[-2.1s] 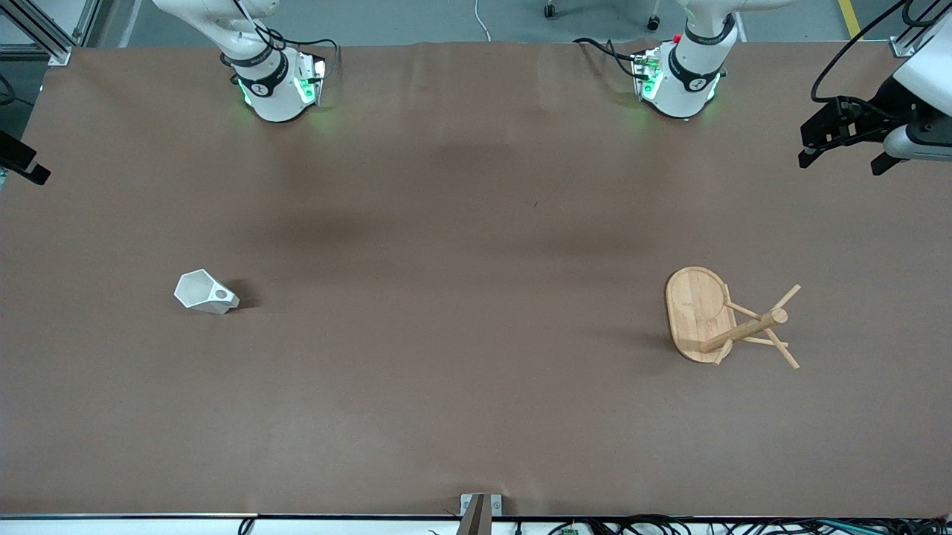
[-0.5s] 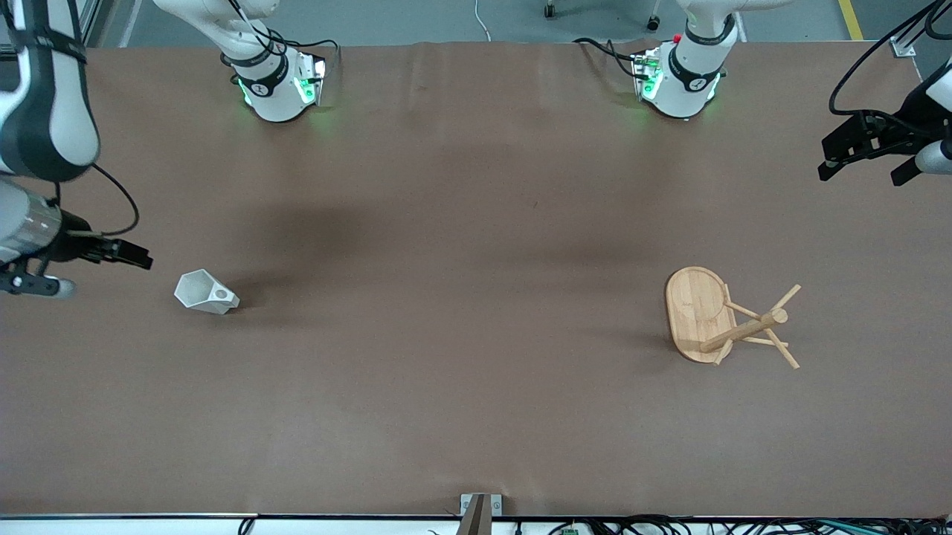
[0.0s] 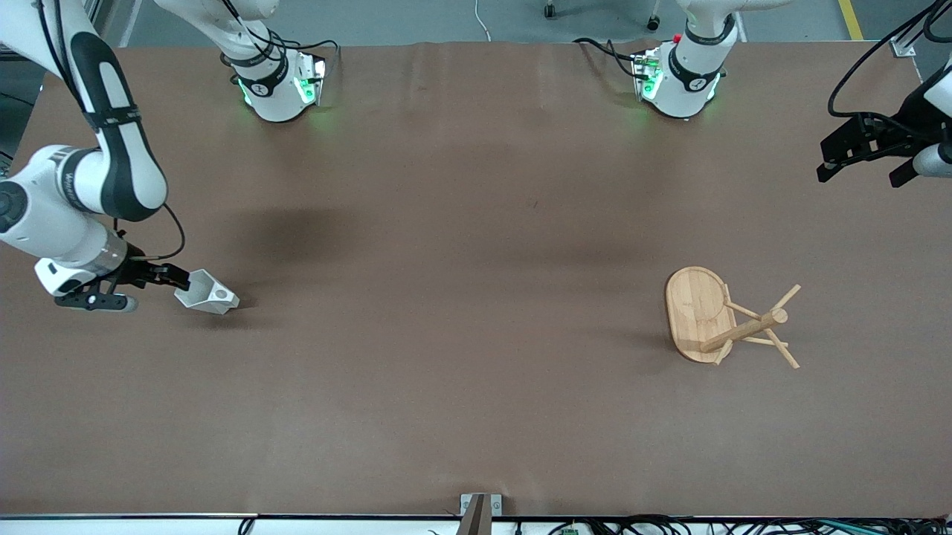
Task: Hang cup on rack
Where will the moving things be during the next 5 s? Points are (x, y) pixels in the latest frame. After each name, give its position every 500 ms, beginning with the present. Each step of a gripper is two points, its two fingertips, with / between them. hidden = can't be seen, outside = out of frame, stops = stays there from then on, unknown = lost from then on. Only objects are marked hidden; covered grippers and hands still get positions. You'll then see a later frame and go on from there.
white faceted cup: (205, 291) (205, 291) (205, 291) (202, 288) (192, 278) (256, 254) (367, 216) (428, 182) (440, 178) (452, 173) (455, 171)
robot's left gripper: (822, 178)/(889, 182) (816, 184)/(882, 188) (808, 184)/(873, 189) (802, 182)/(867, 188) (800, 182)/(865, 188) (789, 186)/(852, 193) (651, 138)/(707, 167) (524, 111)/(564, 155) (490, 99)/(523, 149) (476, 126)/(502, 180) (468, 139)/(492, 193)
robot's right gripper: (143, 284)/(184, 286) (162, 290)/(196, 290) (174, 294)/(194, 295) (183, 295)/(186, 295) (161, 288)/(164, 288) (245, 268)/(248, 267) (360, 226)/(362, 225) (430, 196)/(431, 194) (444, 195)/(445, 193) (446, 188)/(447, 187) (451, 183)/(453, 181)

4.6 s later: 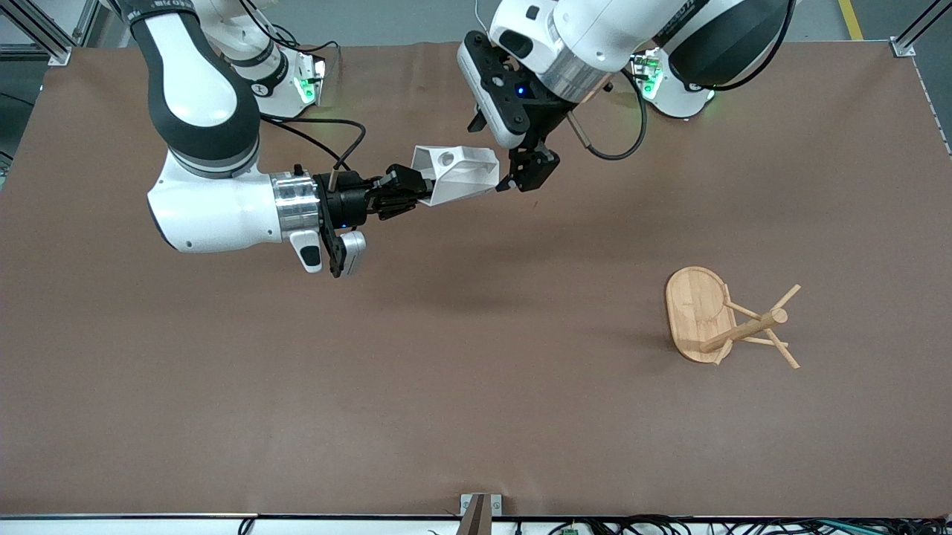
white faceted cup: (455, 172) (455, 171) (455, 170) (455, 170) (455, 171) (474, 192) (514, 234) (585, 270) (642, 279) (666, 282) (679, 292)
robot's left gripper: (475, 132)/(501, 186) (465, 138)/(487, 192) (462, 139)/(481, 187) (464, 145)/(480, 186) (467, 148)/(482, 189) (469, 154)/(489, 194) (504, 201)/(540, 226) (565, 243)/(604, 256) (634, 252)/(672, 260) (659, 252)/(695, 264) (675, 270)/(711, 284)
robot's right gripper: (447, 187)/(448, 185) (452, 182)/(453, 180) (452, 180)/(453, 178) (452, 179)/(453, 177) (437, 189)/(449, 177) (312, 234)/(338, 221) (95, 254)/(148, 254) (18, 208)/(79, 215) outside/(49, 200) outside/(34, 187) outside/(32, 187)

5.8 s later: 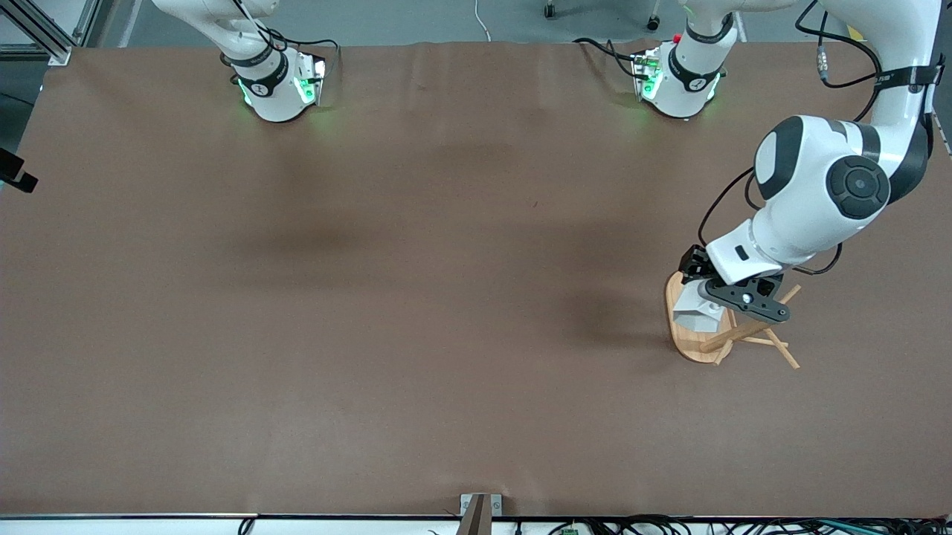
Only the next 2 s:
white faceted cup: (698, 306) (708, 309) (714, 313) (730, 337) (730, 329)
robot's left gripper: (687, 280)/(723, 294) (695, 284)/(731, 296) (699, 288)/(735, 299) (701, 287)/(748, 300) (726, 262)/(779, 272)

